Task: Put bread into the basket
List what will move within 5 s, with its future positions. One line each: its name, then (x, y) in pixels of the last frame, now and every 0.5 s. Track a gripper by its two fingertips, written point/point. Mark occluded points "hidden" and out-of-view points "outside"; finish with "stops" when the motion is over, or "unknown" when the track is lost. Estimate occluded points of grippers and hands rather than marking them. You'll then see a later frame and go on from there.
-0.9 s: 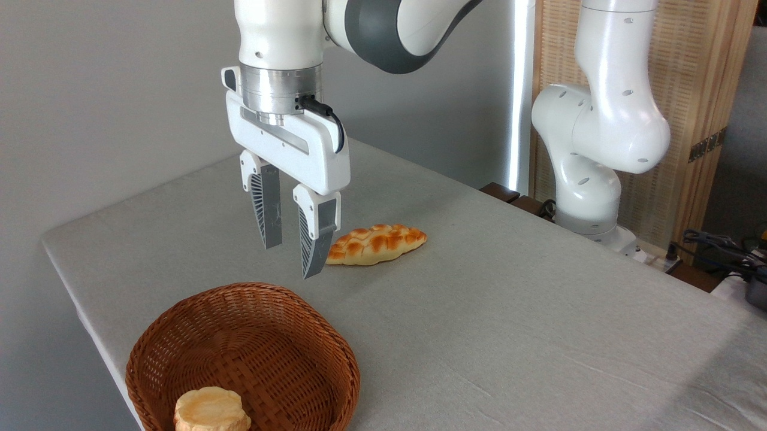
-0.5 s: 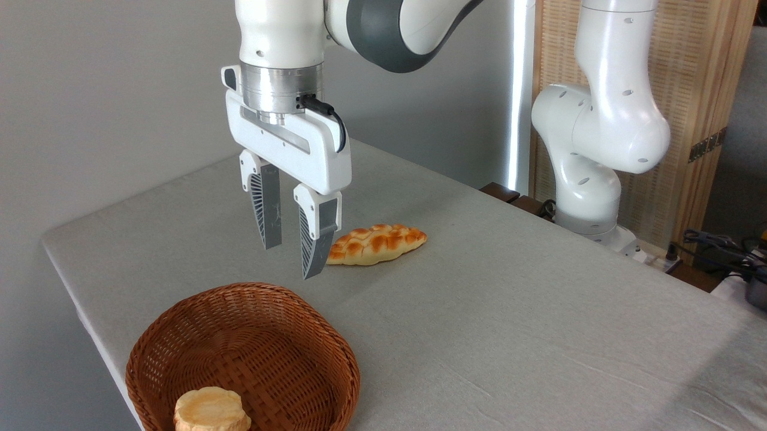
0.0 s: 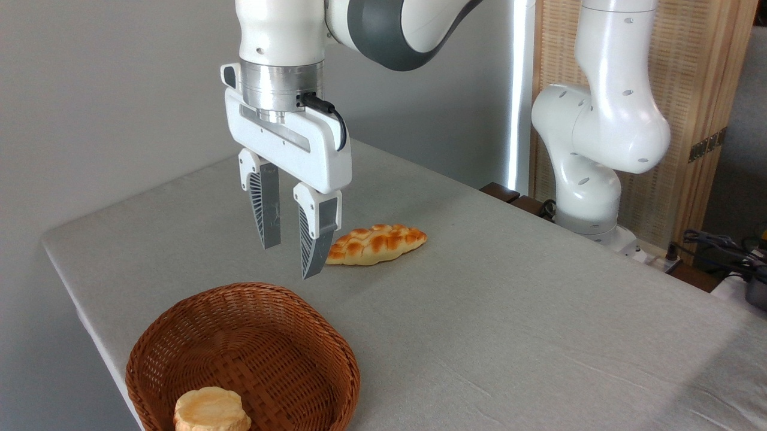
long golden croissant bread: (374, 245) (374, 245) (374, 245) (374, 245) (374, 245) (374, 245) (374, 245) (374, 245) (368, 243) (344, 232) (284, 236)
robot gripper: (272, 247)/(312, 277) (274, 248)/(313, 278) (275, 248)/(314, 278) (295, 239)/(331, 267) (330, 221)/(358, 247) (360, 221)/(374, 245) (366, 232)/(379, 257) (366, 240)/(377, 263) (361, 243)/(369, 258) (337, 229)/(344, 243) (282, 231)/(290, 248)

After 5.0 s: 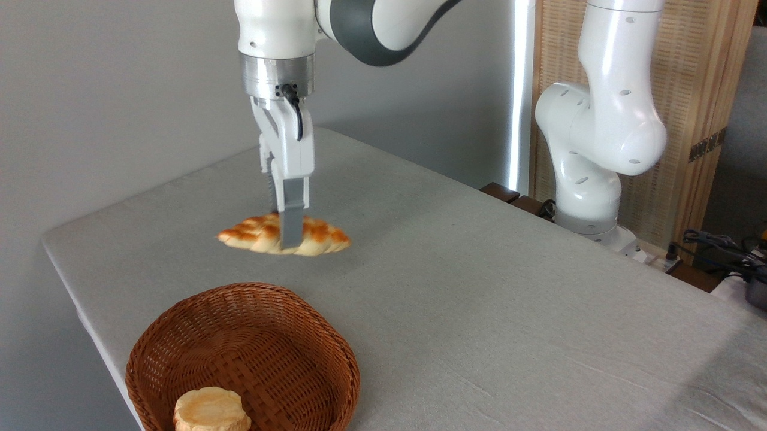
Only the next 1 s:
long golden croissant bread: (284, 236) (219, 284) (216, 342)
robot gripper: (282, 231)/(290, 248) (216, 278)/(231, 297) (201, 294)/(224, 324)

